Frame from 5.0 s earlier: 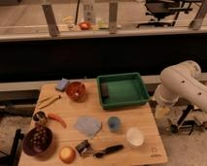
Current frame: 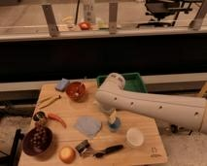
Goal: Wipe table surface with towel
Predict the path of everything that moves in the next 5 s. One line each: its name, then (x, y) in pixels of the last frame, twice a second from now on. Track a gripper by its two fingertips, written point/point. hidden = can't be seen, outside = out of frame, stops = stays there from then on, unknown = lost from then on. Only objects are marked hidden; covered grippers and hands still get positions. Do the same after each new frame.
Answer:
robot gripper: (111, 124)/(95, 104) (109, 124)/(93, 106) (108, 125)/(92, 107) (107, 126)/(91, 108) (106, 126)/(89, 109) (104, 127)/(88, 110) (103, 128)/(87, 112) (102, 128)/(85, 113) (101, 129)/(84, 114) (99, 131)/(83, 116) (97, 133)/(82, 119)

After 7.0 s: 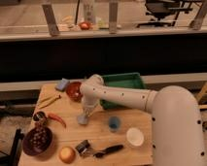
blue-gray towel: (83, 119) (83, 119) (81, 125) (79, 130) (81, 122) (80, 120) (72, 128) (84, 128) (82, 118) (77, 123) (77, 129)
robot gripper: (87, 117)/(84, 116) (87, 117)/(84, 116) (85, 122)/(82, 120) (82, 127)/(80, 125) (84, 119)/(81, 118) (82, 118)/(80, 116) (75, 125)/(73, 123) (86, 125)/(83, 123) (85, 115)/(82, 114) (80, 120)/(77, 118) (79, 126)/(77, 124)

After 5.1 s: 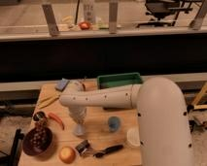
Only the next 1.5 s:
blue-gray towel: (79, 130) (85, 122) (80, 121) (80, 127)
robot gripper: (81, 127)/(79, 125) (88, 119)/(85, 117) (82, 117)/(80, 116) (82, 123)/(79, 122)

